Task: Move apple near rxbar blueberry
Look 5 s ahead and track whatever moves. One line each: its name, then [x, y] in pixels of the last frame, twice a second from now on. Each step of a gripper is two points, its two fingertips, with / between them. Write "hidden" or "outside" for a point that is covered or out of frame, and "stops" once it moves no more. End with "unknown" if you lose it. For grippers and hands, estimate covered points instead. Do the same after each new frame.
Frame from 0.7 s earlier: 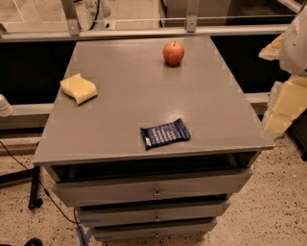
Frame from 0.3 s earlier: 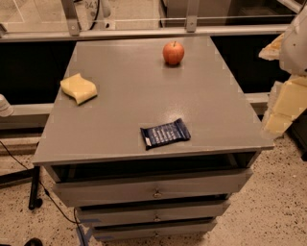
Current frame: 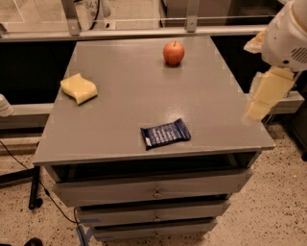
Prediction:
robot gripper: [248, 121]/[245, 48] [223, 97]/[232, 35] [204, 81]/[222, 30] [190, 72]/[215, 29] [183, 66]/[210, 26] [178, 65]/[205, 30] [174, 65]/[201, 34] [168, 65]/[196, 37] [165, 63]/[190, 40] [165, 61]/[184, 43] [168, 61]/[184, 47]

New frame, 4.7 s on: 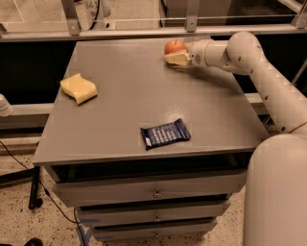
red apple: [175, 51] [178, 54] [182, 56] [187, 64] [197, 83] [197, 86] [193, 91] [192, 97] [191, 103] [190, 105] [192, 107]
robot gripper: [166, 59]/[182, 45] [170, 62]/[185, 48] [174, 65]/[189, 50] [180, 74]/[195, 57] [190, 94]/[205, 74] [190, 98]/[204, 77] [187, 102]/[199, 81] [188, 109]/[196, 86] [189, 117]/[193, 91] [188, 119]/[192, 93] [190, 123]/[191, 92]

